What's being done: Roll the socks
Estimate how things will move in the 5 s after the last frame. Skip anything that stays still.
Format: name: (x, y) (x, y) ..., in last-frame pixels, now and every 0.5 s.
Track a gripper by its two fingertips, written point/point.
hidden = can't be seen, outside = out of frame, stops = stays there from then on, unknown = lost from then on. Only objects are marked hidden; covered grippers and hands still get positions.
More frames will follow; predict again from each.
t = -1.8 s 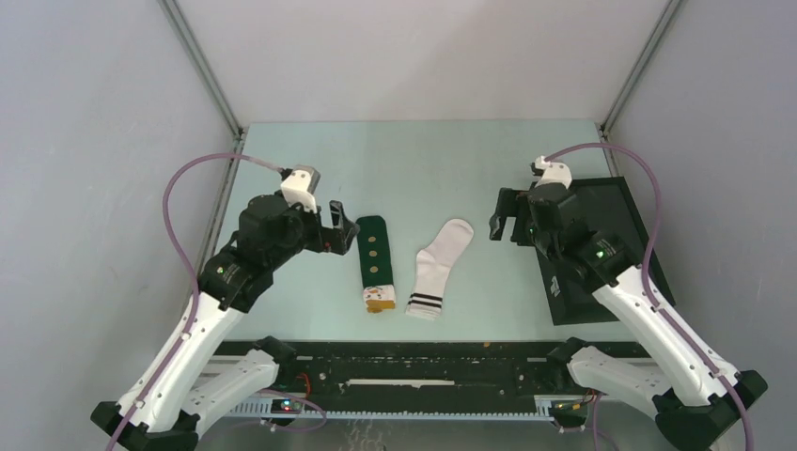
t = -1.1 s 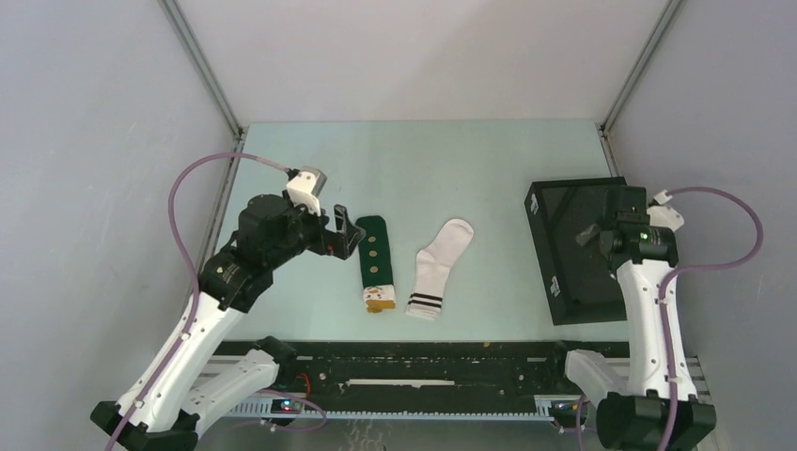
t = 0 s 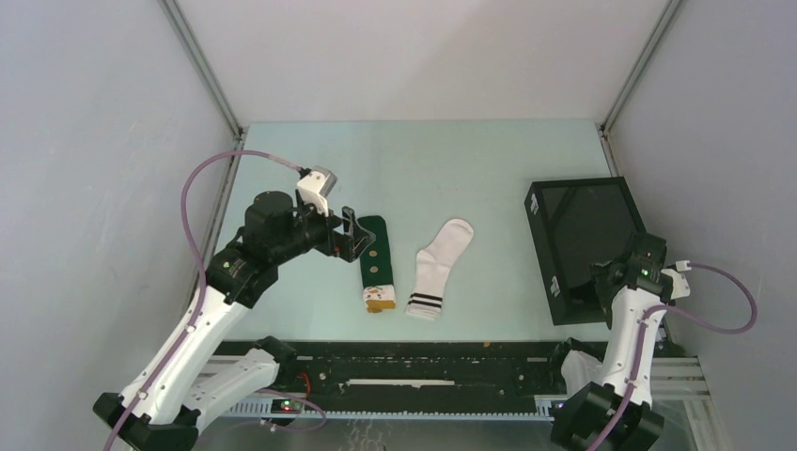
black glass-lidded box: (595, 249) (594, 248) (580, 228) (553, 200) (537, 183) (537, 183) (537, 183) (537, 183) (537, 183) (527, 184) (507, 189)
left gripper: (349, 209)/(375, 237) (349, 209)/(375, 237) (348, 211)/(375, 238) (342, 213)/(370, 239) (336, 214)/(365, 240) (331, 215)/(359, 240) (323, 218)/(351, 241) (316, 221)/(344, 243) (316, 221)/(343, 244) (313, 223)/(342, 244) (305, 227)/(337, 246)
right gripper: (592, 268)/(599, 299) (587, 265)/(594, 294) (568, 252)/(580, 278) (539, 226)/(559, 249) (520, 208)/(545, 230) (552, 165)/(575, 186) (580, 129)/(600, 148) (585, 137)/(595, 147) (576, 142)/(580, 146) (555, 138)/(559, 142) (517, 133)/(521, 137)

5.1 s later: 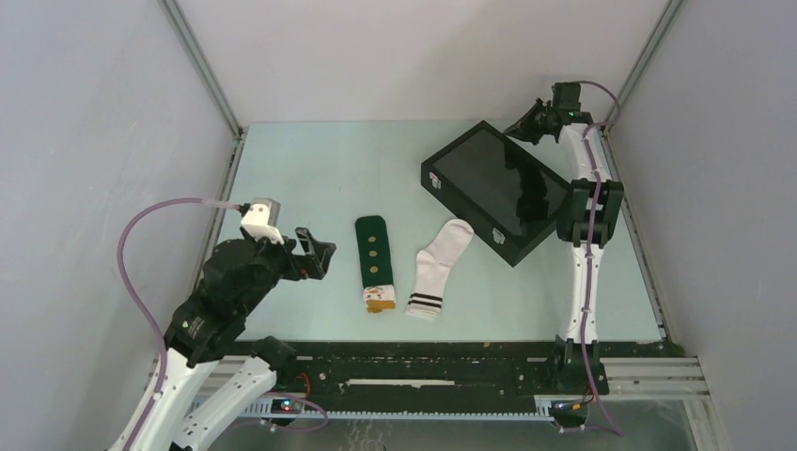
left gripper: (303, 228)/(335, 247) (300, 232)/(334, 248) (316, 225)/(344, 245) (322, 221)/(349, 243) stops
right gripper: (504, 132)/(508, 136) (525, 106)/(529, 110) (525, 178)/(528, 181) (519, 228)/(524, 231) (513, 258)/(518, 262) (517, 251)/(521, 255) (533, 237)/(538, 241) (528, 239)/(533, 243) (518, 246)/(523, 250) (528, 243)/(533, 246) (534, 238)/(539, 242)

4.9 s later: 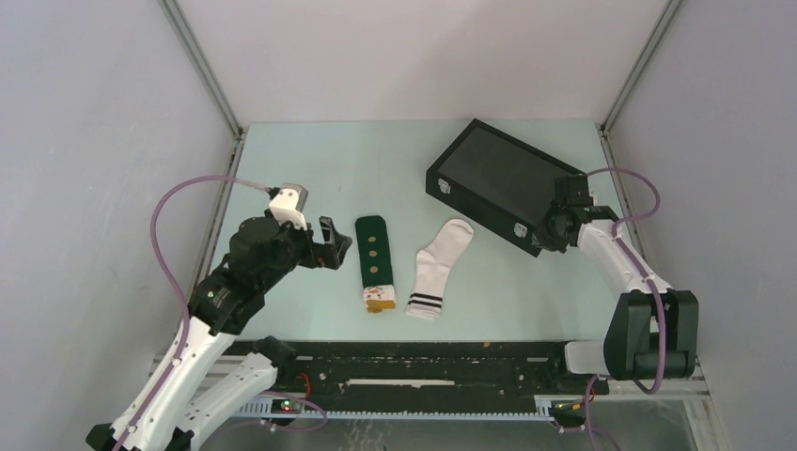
left gripper: (326, 218)/(351, 240) (327, 218)/(352, 240) (329, 219)/(355, 243) (328, 222)/(355, 246) (334, 216)/(362, 241) (348, 203)/(374, 232) (377, 196)/(391, 213) (418, 181)/(421, 186) (443, 166)/(445, 171) (448, 162)/(450, 167) (453, 151)/(455, 156)
right gripper: (536, 239)/(540, 243) (525, 229)/(530, 232) (518, 224)/(523, 228) (514, 226)/(520, 229) (514, 225)/(520, 228) (515, 221)/(521, 223) (518, 215)/(524, 218) (522, 209)/(527, 212) (525, 203)/(530, 206) stops

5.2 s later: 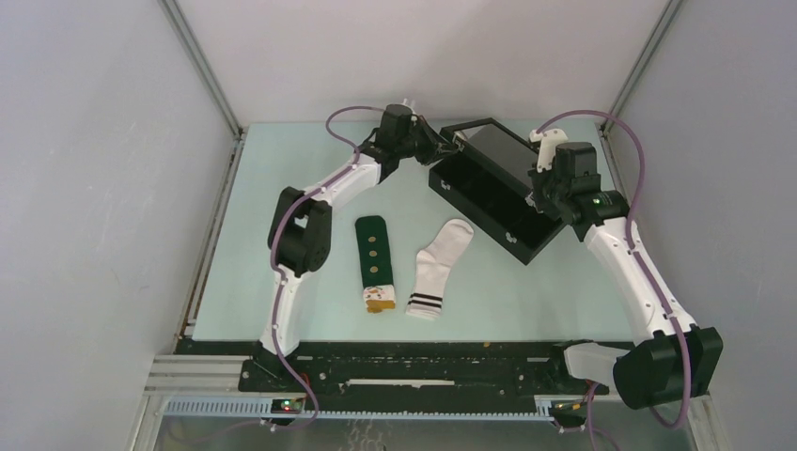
black glass-lidded box: (509, 188) (511, 188) (511, 188) (511, 188) (512, 186) (512, 184) (514, 180) (515, 177) (523, 169) (531, 162) (533, 161)
left gripper: (456, 146)/(457, 151) (460, 142)/(461, 147) (461, 142)/(462, 147) (462, 140)/(463, 145) (466, 132)/(467, 137) (466, 132)/(467, 137) (449, 148)/(451, 153) (432, 164)/(434, 169) (381, 197)/(383, 202) (354, 239)/(356, 243) (350, 252)/(352, 255)
right gripper: (529, 198)/(534, 202) (530, 194)/(535, 198) (529, 196)/(534, 199) (509, 216)/(514, 220) (502, 206)/(507, 207) (496, 183)/(501, 183) (509, 159)/(514, 159) (522, 136)/(527, 136) (537, 118)/(542, 118) (543, 107)/(547, 107) (540, 107)/(545, 107)

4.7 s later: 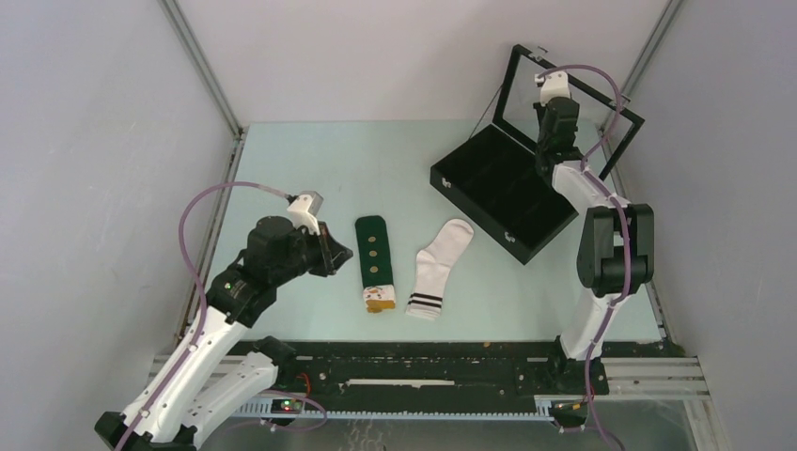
left gripper: (350, 252)/(352, 255) (350, 252)/(352, 255) (348, 253)/(351, 257) (346, 253)/(349, 258) (341, 251)/(350, 260) (330, 239)/(353, 262) stops
right gripper: (542, 105)/(547, 105) (538, 108)/(543, 108) (534, 130)/(539, 133) (546, 173)/(550, 177) (550, 225)/(556, 231) (535, 235)/(548, 250) (530, 236)/(545, 254) (529, 237)/(545, 255) (528, 237)/(545, 254) (531, 233)/(547, 247) (536, 224)/(550, 235)

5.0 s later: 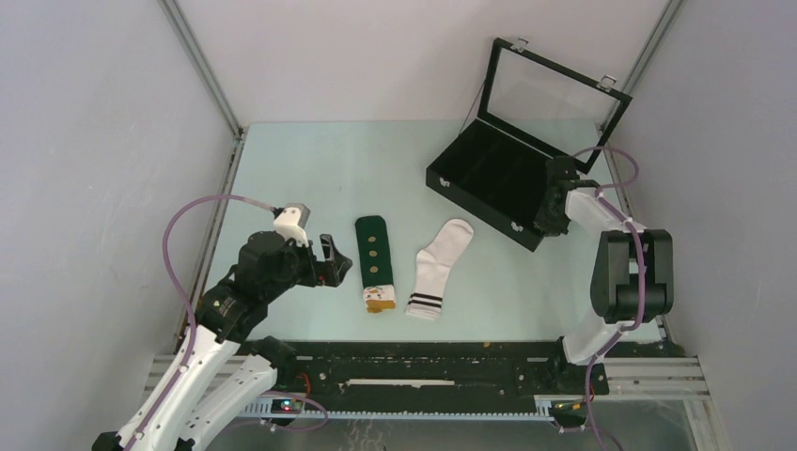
black glass-lidded box: (526, 148) (502, 139) (484, 132) (472, 130) (461, 128) stops
right gripper: (537, 223)/(550, 234) (532, 207)/(544, 216) (527, 192)/(538, 199) (520, 178)/(531, 184) (512, 166)/(524, 170) (489, 195)/(504, 209) (466, 225)/(485, 248) (460, 256)/(484, 282) (437, 293)/(464, 316) (415, 303)/(449, 323) (410, 308)/(443, 327)

